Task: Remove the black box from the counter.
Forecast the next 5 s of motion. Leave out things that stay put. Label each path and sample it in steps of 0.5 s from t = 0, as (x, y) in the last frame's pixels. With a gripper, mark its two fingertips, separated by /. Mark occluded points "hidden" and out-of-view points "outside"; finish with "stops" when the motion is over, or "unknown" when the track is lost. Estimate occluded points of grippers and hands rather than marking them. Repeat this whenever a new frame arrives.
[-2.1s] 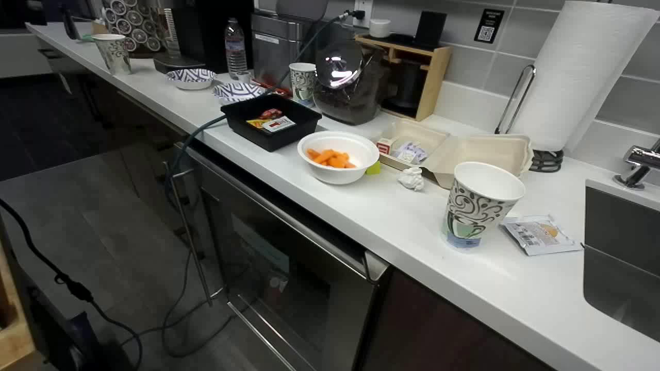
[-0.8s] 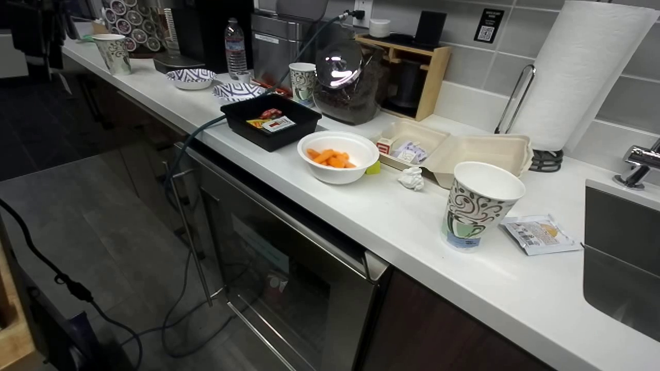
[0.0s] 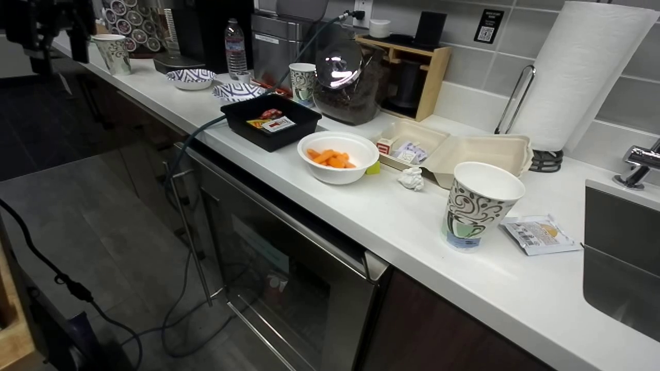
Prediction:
gripper: (44, 76)/(79, 64) (91, 95)/(138, 83) (121, 102)/(173, 91) (162, 99)/(208, 86) (217, 112)/(253, 90) (209, 114)/(243, 91) (206, 129)/(240, 107) (227, 124)/(256, 98) (238, 124)/(255, 109) (243, 133)/(247, 130) (250, 127)/(253, 124)

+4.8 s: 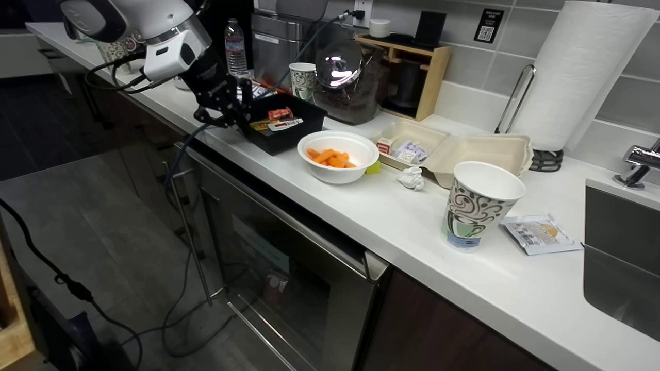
gripper: (246, 134)/(249, 132) (244, 89)/(247, 85) (192, 20)/(195, 16) outside outside outside outside outside outside outside outside

